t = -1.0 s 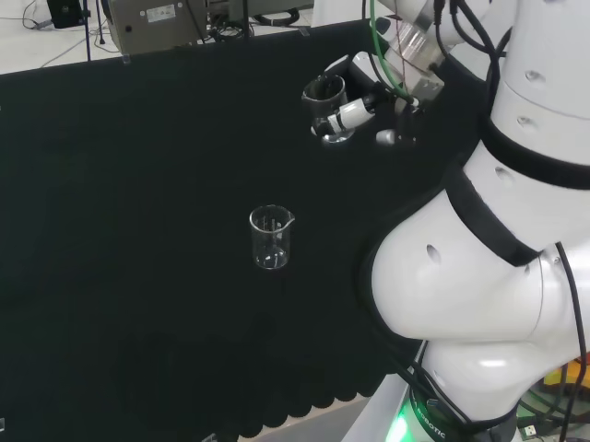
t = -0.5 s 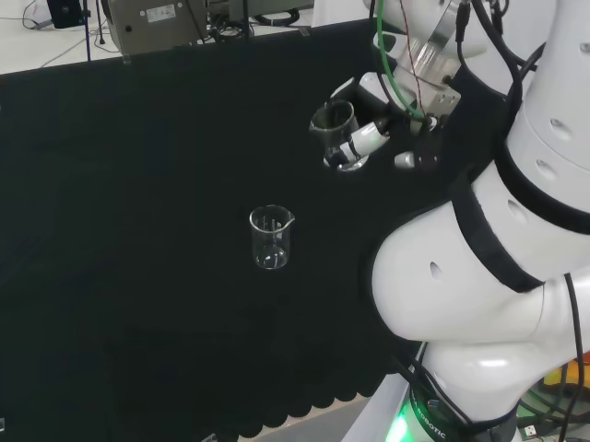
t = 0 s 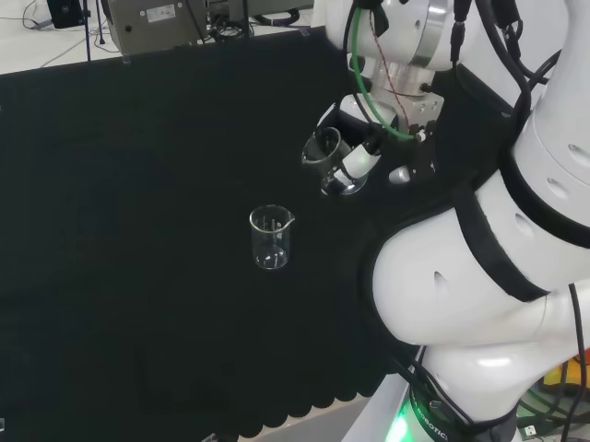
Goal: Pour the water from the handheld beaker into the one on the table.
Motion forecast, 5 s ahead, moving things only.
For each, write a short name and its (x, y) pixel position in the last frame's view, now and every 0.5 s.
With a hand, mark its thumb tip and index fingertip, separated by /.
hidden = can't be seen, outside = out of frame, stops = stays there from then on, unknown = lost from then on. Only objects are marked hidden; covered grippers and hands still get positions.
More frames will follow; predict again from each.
clear glass beaker: (335, 162) (325, 174) (316, 181) (312, 185) (309, 188) (307, 189) (305, 191) (298, 191) (286, 180) (292, 180) (297, 186)
five-fingered robot hand: (325, 191)/(315, 136) (319, 203)/(303, 151) (311, 211)/(290, 160) (307, 214)/(283, 166) (304, 216)/(278, 170) (303, 218)/(276, 174) (302, 221)/(273, 177) (296, 220)/(268, 177) (283, 210)/(255, 167) (291, 208)/(262, 167) (296, 214)/(266, 173)

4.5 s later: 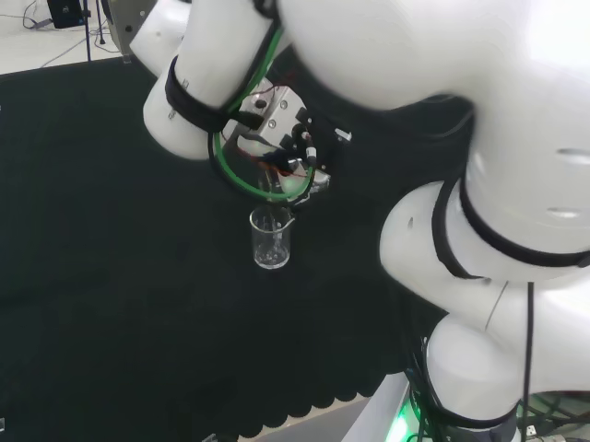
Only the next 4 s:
clear glass beaker: (292, 180) (297, 186) (302, 192) (302, 192) (305, 187) (306, 180) (304, 162) (285, 161) (232, 175)
five-fingered robot hand: (291, 208)/(262, 167) (296, 214)/(266, 173) (301, 219)/(271, 179) (301, 219)/(271, 179) (301, 215)/(274, 172) (300, 209)/(276, 161) (298, 189)/(277, 138) (281, 191)/(262, 136) (232, 208)/(207, 152)

